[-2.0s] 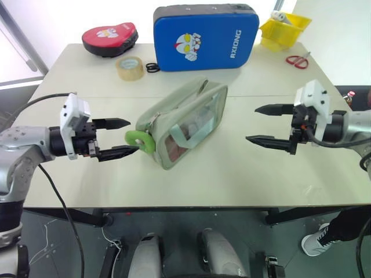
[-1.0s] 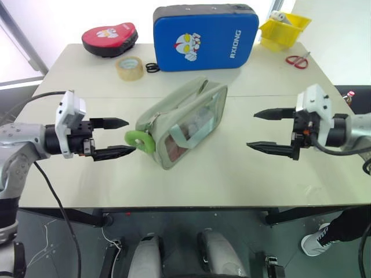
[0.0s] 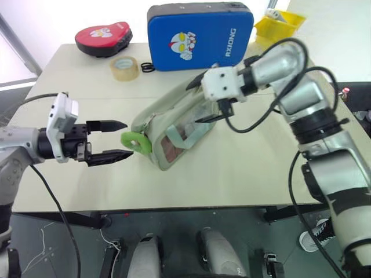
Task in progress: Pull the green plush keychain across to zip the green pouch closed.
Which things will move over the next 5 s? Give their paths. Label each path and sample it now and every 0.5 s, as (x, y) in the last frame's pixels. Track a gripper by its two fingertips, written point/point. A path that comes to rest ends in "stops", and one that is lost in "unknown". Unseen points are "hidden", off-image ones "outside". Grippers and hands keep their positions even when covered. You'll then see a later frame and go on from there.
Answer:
green pouch with clear window: (177, 123) (189, 123) (198, 120) (195, 123) (193, 127) stops
green plush keychain: (136, 142) (139, 123) (143, 106) (140, 110) (137, 119) (137, 119) (137, 119) (137, 119) (137, 118) (136, 114) (145, 102)
left gripper: (128, 126)/(134, 152) (127, 125)/(133, 151) (128, 123)/(134, 149) (129, 125)/(134, 151) (128, 125)/(134, 151) (129, 129)/(134, 155) (130, 129)/(136, 155) (121, 118)/(130, 140) (127, 105)/(137, 120) (133, 108)/(134, 112) (142, 95)/(144, 99)
right gripper: (185, 90)/(194, 122) (194, 95)/(196, 112) (198, 99)/(196, 107) (197, 112)/(195, 120) (192, 120)/(190, 131) (210, 107)/(208, 140) (234, 111)/(231, 131) (235, 117)/(231, 123) stops

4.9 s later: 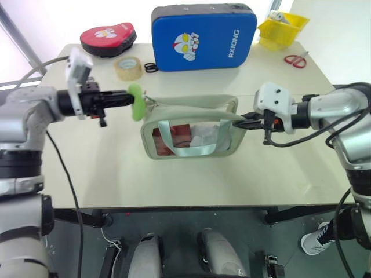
green pouch with clear window: (192, 126) (192, 126) (192, 126) (192, 126) (192, 126) (193, 127) (197, 127) (199, 127) (201, 127) (202, 128) (203, 130)
green plush keychain: (137, 103) (169, 102) (168, 102) (168, 101) (170, 102) (169, 102) (172, 100) (172, 100) (211, 87) (280, 109) (274, 119)
left gripper: (133, 95)/(134, 100) (166, 92)/(170, 98) (155, 82)/(163, 98) (134, 77)/(145, 98) (135, 107)/(144, 127) (149, 123)/(152, 129) (155, 122)/(157, 126) (156, 122)/(159, 125) (157, 122)/(160, 125) (156, 123)/(159, 127) (157, 125)/(160, 129)
right gripper: (237, 118)/(232, 125) (236, 118)/(232, 124) (235, 118)/(231, 124) (235, 118)/(230, 124) (237, 118)/(233, 125) (237, 119)/(232, 126) (204, 79)/(202, 113) (173, 93)/(173, 113) (209, 85)/(208, 94) (281, 105)/(280, 108) (278, 114)/(276, 119)

